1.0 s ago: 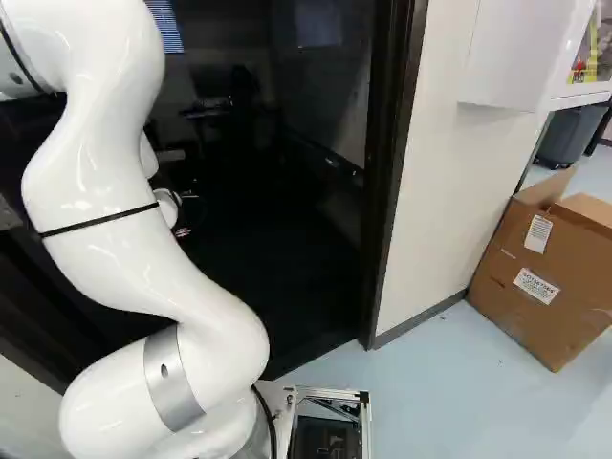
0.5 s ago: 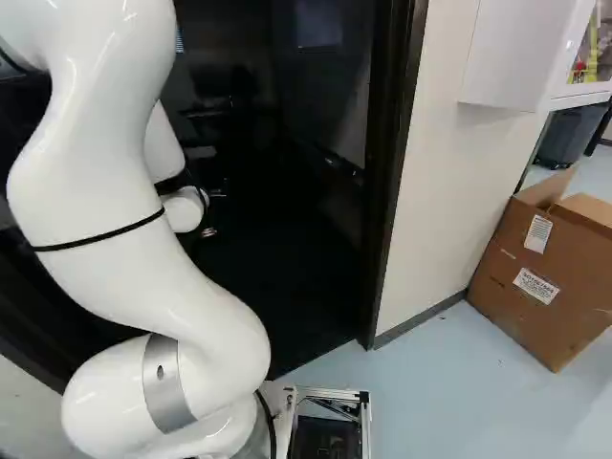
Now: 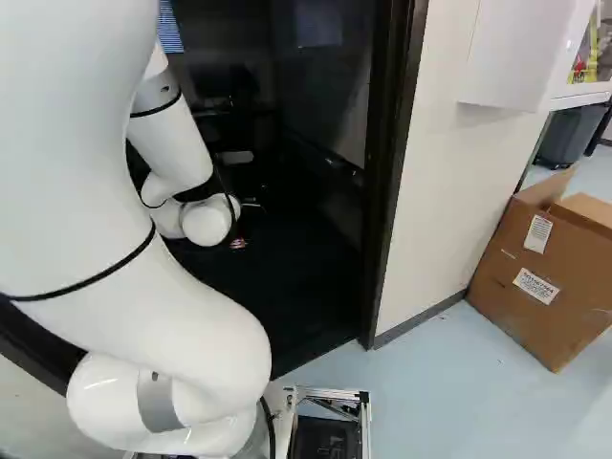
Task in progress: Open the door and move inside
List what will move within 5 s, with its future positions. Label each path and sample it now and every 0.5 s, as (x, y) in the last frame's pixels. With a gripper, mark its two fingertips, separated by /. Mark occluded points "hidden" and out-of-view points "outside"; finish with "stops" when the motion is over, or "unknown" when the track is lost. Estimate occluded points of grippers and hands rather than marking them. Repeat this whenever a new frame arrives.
black robot gripper: (232, 186)/(263, 186) (256, 198)/(288, 199) (269, 208)/(301, 209) (270, 210)/(303, 211) stops

